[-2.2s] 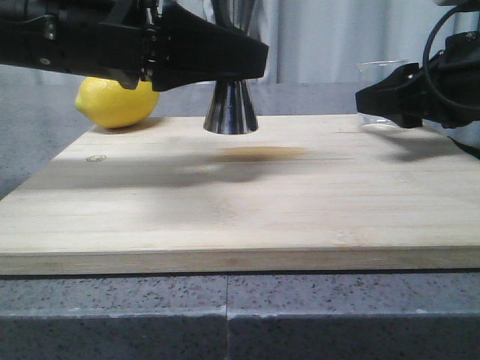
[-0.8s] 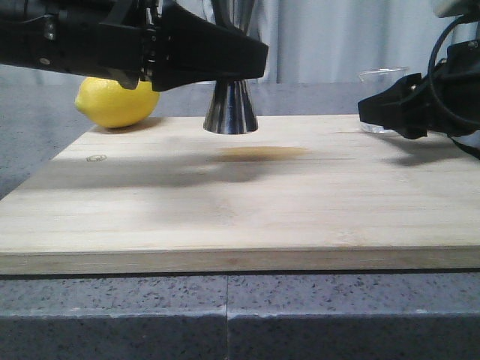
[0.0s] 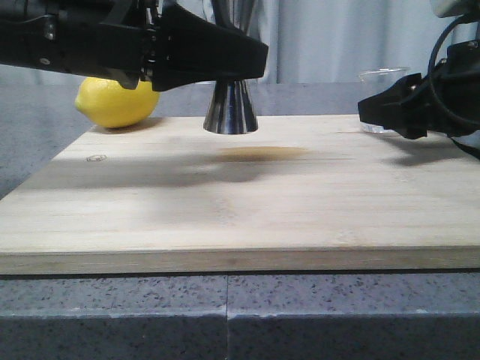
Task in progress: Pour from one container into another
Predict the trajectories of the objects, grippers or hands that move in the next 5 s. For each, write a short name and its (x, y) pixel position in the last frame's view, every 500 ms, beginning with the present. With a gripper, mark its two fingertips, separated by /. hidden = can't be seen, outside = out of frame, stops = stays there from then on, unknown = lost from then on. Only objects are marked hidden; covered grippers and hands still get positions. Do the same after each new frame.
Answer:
steel jigger: (233, 60) (233, 60) (233, 60) (233, 60) (233, 60) (233, 60) (233, 60) (231, 59) (225, 57) (211, 52) (197, 59)
robot's left gripper: (262, 55)/(264, 56) (262, 55)/(264, 56) (262, 55)/(264, 56) (262, 55)/(264, 56) (262, 55)/(264, 56) (262, 55)/(264, 56) (262, 55)/(264, 56) (262, 55)/(264, 56) (262, 55)/(264, 56) (233, 53)/(235, 55) (223, 61)/(225, 63)
robot's right gripper: (362, 110)/(388, 102) (362, 110)/(389, 102) (359, 112)/(391, 101) (356, 112)/(394, 100) (361, 117)/(399, 104) (375, 105)/(416, 93) (374, 107)/(415, 96) (379, 89)/(420, 80) (395, 32)/(437, 26) outside outside

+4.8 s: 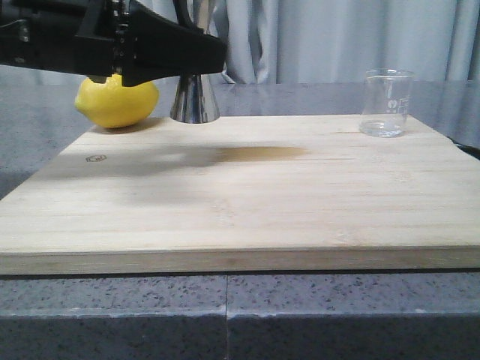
steel jigger: (195, 47) (200, 78) (186, 76) (182, 76) (182, 76) (177, 75) (173, 74) (171, 74) (172, 75) stops
robot's left gripper: (222, 52)/(224, 54) (225, 90)/(227, 93) (211, 89)/(213, 92) (206, 88)/(208, 91) (206, 88)/(208, 91) (206, 88)/(208, 91) (196, 86)/(197, 90) stops

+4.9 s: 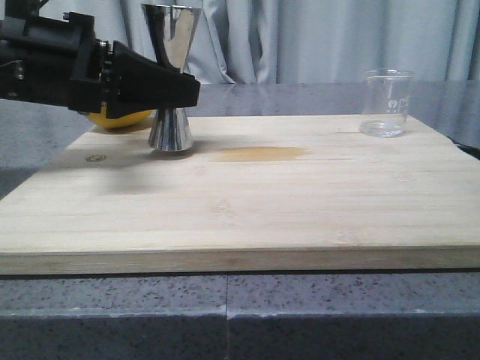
steel jigger: (171, 77) (172, 82) (171, 85) (174, 88) stops
robot's left gripper: (195, 88)/(197, 91) (195, 93)/(197, 96) (195, 97)/(196, 101) (200, 104)/(202, 107) (201, 103)/(202, 105) (201, 103)/(202, 105) (201, 104)/(202, 106) (199, 111)/(202, 114) (196, 115)/(204, 119) (195, 104)/(203, 106) (195, 111)/(202, 112)

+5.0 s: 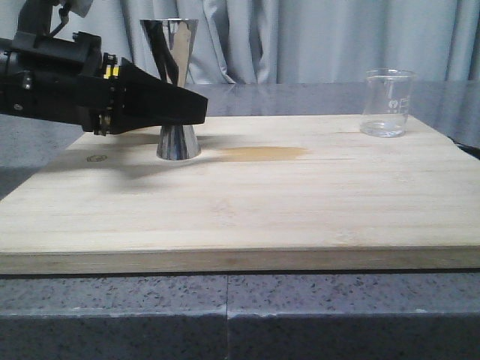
robot's left gripper: (195, 111)/(202, 112) (193, 102)/(199, 104) (184, 91)/(187, 96) (156, 90)/(158, 95) (101, 34)/(103, 35) outside outside stops

